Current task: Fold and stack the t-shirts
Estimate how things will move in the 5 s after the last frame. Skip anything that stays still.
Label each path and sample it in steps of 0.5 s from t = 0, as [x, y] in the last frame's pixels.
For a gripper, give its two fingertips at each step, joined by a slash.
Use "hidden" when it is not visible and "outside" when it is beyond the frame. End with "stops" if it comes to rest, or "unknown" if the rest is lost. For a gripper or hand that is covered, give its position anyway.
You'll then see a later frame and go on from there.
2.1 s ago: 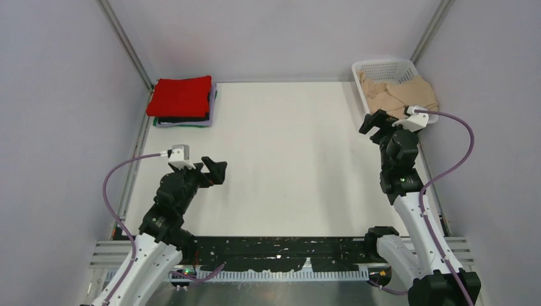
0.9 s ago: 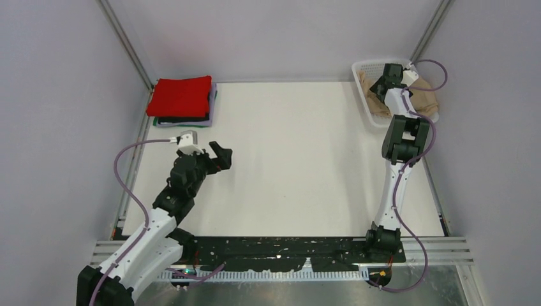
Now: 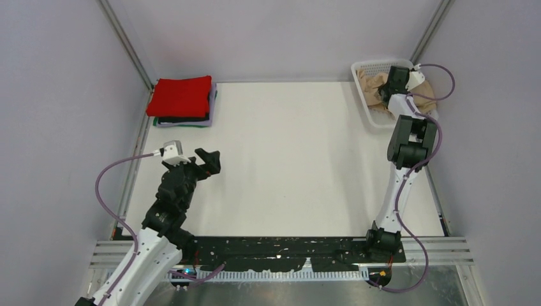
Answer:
tan t-shirt: [396, 94] [357, 73] [307, 79] [280, 121] [301, 149] [301, 149] [302, 149] [301, 152] [294, 161] [289, 168] [288, 171]
robot's left gripper: [195, 157]/[217, 151] [195, 161]/[217, 155] [198, 165]/[220, 159] [195, 169]/[217, 161] [211, 175]/[231, 167] [254, 173]/[272, 168] [266, 176]/[283, 171] [279, 170]/[286, 168] [267, 181]/[267, 180] [262, 189]/[263, 189] [262, 189]/[262, 189]
robot's right gripper: [384, 91]/[384, 92] [382, 22]/[383, 23] [313, 35]/[313, 35] [290, 78]/[291, 78] [327, 131]/[348, 140] [311, 133]/[333, 127] [283, 121]/[302, 111] [281, 126]/[299, 116] [258, 137]/[271, 124] [238, 161]/[247, 147] [247, 166]/[254, 153]

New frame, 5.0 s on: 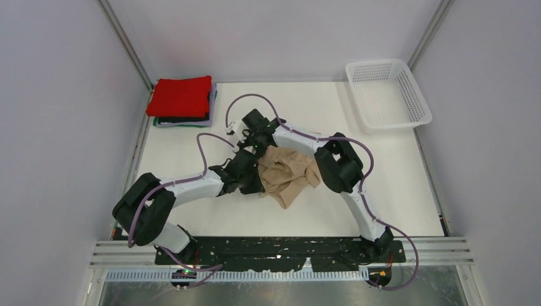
tan t-shirt: [288, 171] [289, 173] [295, 160] [285, 152] [287, 147] [305, 164] [283, 162] stops
robot's left gripper: [262, 189]/[263, 189] [256, 185]/[257, 185] [236, 179]/[237, 178] [189, 138]/[190, 138] [108, 143]/[109, 143] [130, 137]/[131, 137] [186, 155]/[186, 155] [192, 152]/[197, 148] [219, 147]/[245, 144] [262, 172]/[281, 177] [261, 168]/[277, 171]
robot's right gripper: [247, 167]/[255, 153] [272, 149]/[273, 148] [360, 108]/[361, 108] [395, 85]/[397, 85] [476, 91]/[479, 91] [451, 51]/[453, 52] [347, 86]/[348, 86] [330, 86]/[332, 86] [333, 95]/[334, 95] [324, 100]/[346, 103] [335, 131]/[358, 138]

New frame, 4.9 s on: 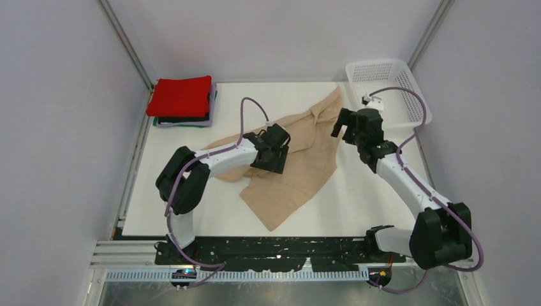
tan t-shirt: [282, 160] [282, 160] [284, 158] [293, 165] [292, 154] [279, 166] [276, 166] [279, 166] [279, 165] [282, 161] [278, 158]
robot's left gripper: [262, 167]/[278, 171] [263, 167]/[265, 167] [261, 153]/[262, 153] [230, 137]/[231, 137] [159, 130]/[160, 130] [149, 120]/[150, 120] [196, 120]/[205, 117] [200, 132]/[223, 122] [235, 191]/[257, 187] [226, 163]/[245, 152] [211, 163]/[232, 152]
robot's right gripper: [334, 127]/[357, 133] [320, 160]/[341, 166] [317, 168]/[326, 170] [349, 160]/[350, 160] [413, 131]/[414, 132] [415, 129]/[417, 130] [361, 140]/[367, 141] [353, 127]/[377, 137] [325, 169]/[345, 176] [296, 166]/[316, 171] [312, 149]/[333, 156]

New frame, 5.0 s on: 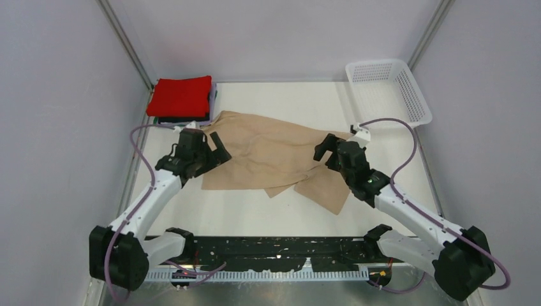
tan t-shirt: [277, 157] [277, 157] [277, 157] [277, 157] [277, 157] [277, 157] [277, 157] [277, 157] [282, 153] [294, 148] [298, 161]
robot's left gripper: [209, 168]/[229, 156] [197, 199]/[212, 189] [201, 194]/[212, 187] [204, 185]/[209, 180] [210, 181]/[210, 180] [207, 178]/[208, 178] [207, 178]/[207, 178] [206, 178]/[206, 177] [205, 162]/[206, 161] [169, 117]/[169, 117] [109, 137]/[110, 137]
robot's right gripper: [315, 149]/[337, 157] [326, 168]/[348, 175] [326, 170]/[349, 177] [327, 171]/[349, 177] [328, 172]/[351, 178] [322, 204]/[346, 204] [326, 213]/[341, 211] [330, 204]/[333, 204] [341, 153]/[342, 153] [401, 97]/[402, 98] [495, 78]/[497, 78]

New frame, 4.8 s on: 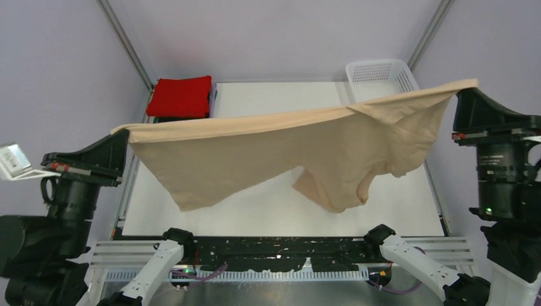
tan t-shirt: [300, 148] [293, 190] [284, 189] [281, 182] [281, 179] [281, 179] [281, 179] [281, 176] [281, 174] stops
robot's left gripper: [125, 124]/[125, 124] [108, 144]/[109, 144] [177, 112]/[178, 111] [208, 119]/[209, 118] [208, 107]/[227, 97] [210, 106]/[231, 95] [234, 119]/[252, 109] [249, 120]/[265, 109] [240, 108]/[253, 93] [234, 132]/[254, 122] [232, 164]/[253, 157]
robot's right gripper: [463, 80]/[464, 80] [502, 84]/[504, 84] [393, 73]/[395, 73] [345, 102]/[346, 102] [328, 89]/[341, 89] [313, 97]/[335, 98] [290, 122]/[309, 126] [287, 110]/[305, 117] [285, 91]/[302, 96] [305, 127]/[325, 131] [312, 157]/[334, 161]

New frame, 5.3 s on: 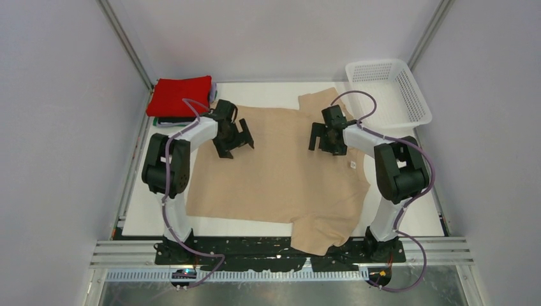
robot's left gripper: [233, 157]/[253, 147] [233, 146]/[252, 135] [208, 174]/[229, 162] [184, 210]/[202, 193] [186, 207]/[196, 195] [188, 201]/[193, 195] [192, 194]/[192, 194] [190, 190]/[191, 190] [191, 192]/[191, 191] [191, 192]/[191, 191] [189, 201]/[190, 201]
robot's right gripper: [312, 150]/[333, 154] [314, 137]/[335, 141] [330, 142]/[353, 148] [332, 151]/[354, 157] [331, 153]/[354, 159] [331, 153]/[354, 159] [329, 154]/[351, 159] [303, 196]/[325, 188] [311, 253]/[322, 236] [323, 236]/[325, 234] [326, 250]/[327, 249]

